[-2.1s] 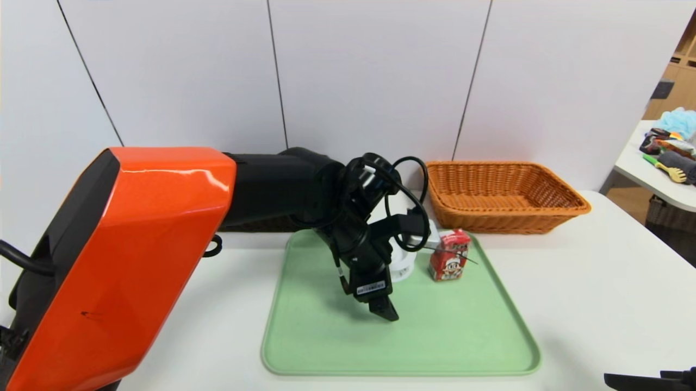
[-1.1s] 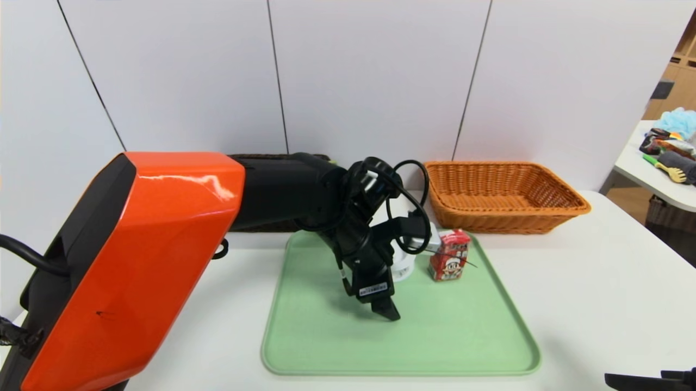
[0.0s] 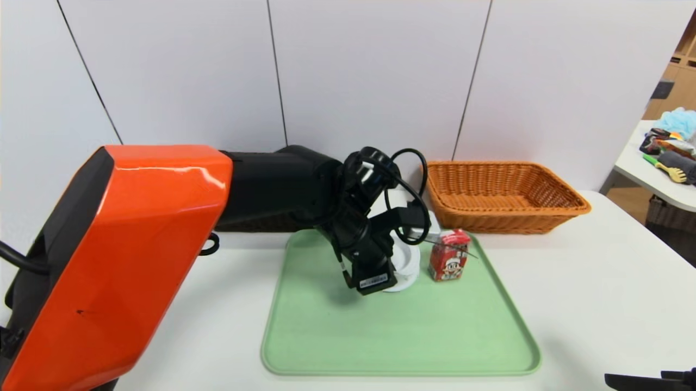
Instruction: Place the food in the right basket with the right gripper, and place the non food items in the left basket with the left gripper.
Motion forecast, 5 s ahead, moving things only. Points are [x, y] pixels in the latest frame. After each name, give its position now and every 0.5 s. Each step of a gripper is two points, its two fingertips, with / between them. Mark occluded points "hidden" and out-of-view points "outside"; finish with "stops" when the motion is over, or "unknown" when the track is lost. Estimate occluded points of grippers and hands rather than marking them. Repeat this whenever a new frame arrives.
white round plastic holder: [394, 264] [385, 235] [371, 205] [310, 165] [254, 155] [242, 167] [242, 173] [242, 175] [242, 186] stops
left gripper: [396, 282]/[391, 274] [389, 255]/[384, 246] [375, 225]/[371, 215] [318, 182]/[313, 173] [263, 169]/[259, 161] [251, 177]/[247, 170] [251, 182]/[248, 175] [252, 183]/[248, 176] [257, 188]/[244, 169] [262, 178]/[239, 156] [282, 212]/[251, 184]
right gripper: [605, 377]/[660, 373] [605, 376]/[661, 371] [605, 374]/[661, 370] [605, 373]/[661, 369] [605, 376]/[661, 371] [605, 376]/[661, 372] [605, 377]/[660, 373] [604, 377]/[660, 373] [604, 377]/[659, 373] [603, 376]/[659, 372] [598, 361]/[652, 355]

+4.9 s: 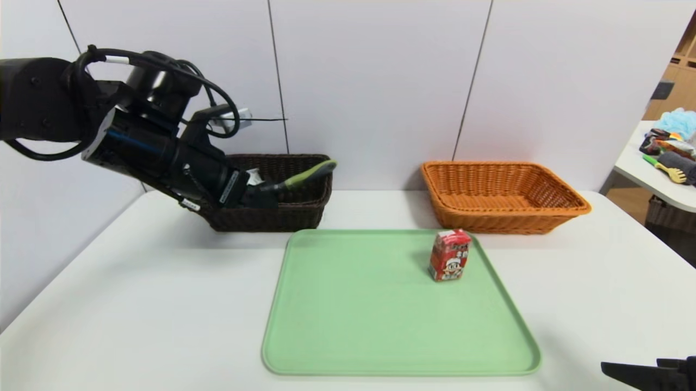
red milk carton: [449, 255] [449, 255] [449, 255] [449, 255] [449, 255] [449, 255] [449, 255] [449, 255] [449, 250] [450, 239] [461, 202]
left gripper: [278, 202]/[249, 175] [304, 273]/[263, 242] [306, 292]/[263, 256] [304, 294]/[262, 256] [307, 292]/[265, 254] [309, 292]/[266, 254] [310, 294]/[268, 256] stops
right gripper: [601, 365]/[657, 361] [573, 332]/[622, 320] [530, 309]/[573, 288] [488, 294]/[529, 271] [457, 274]/[503, 260] [437, 271]/[486, 258] [426, 259]/[476, 249] [420, 254]/[471, 245] [430, 250]/[465, 244] [439, 239]/[463, 235] [450, 203]/[474, 199]

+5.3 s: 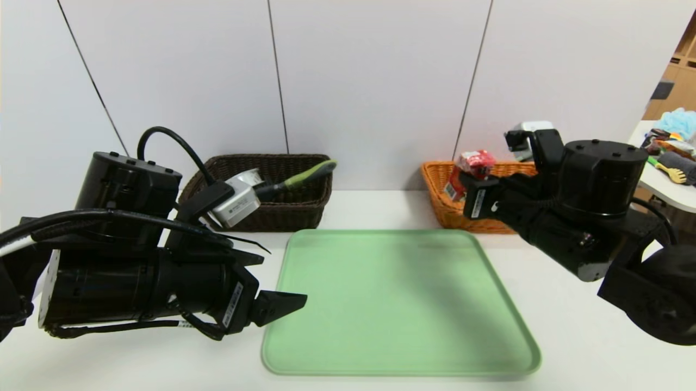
red milk carton: [469, 177] [486, 172] [502, 169] [492, 199] stops
left gripper: [308, 298]/[265, 260] [308, 300]/[266, 263] [310, 304]/[268, 267] [311, 306]/[269, 269] [312, 301]/[269, 265] [282, 271]/[232, 238] [215, 279]/[157, 246] [118, 331]/[58, 292] [48, 380]/[0, 339] outside outside
right gripper: [458, 178]/[482, 175] [474, 174]/[497, 171] [488, 173]/[511, 169] [483, 169]/[524, 165] [483, 160]/[515, 157] [521, 178]/[557, 173] [584, 231]/[629, 221] [641, 286]/[695, 272] outside outside outside

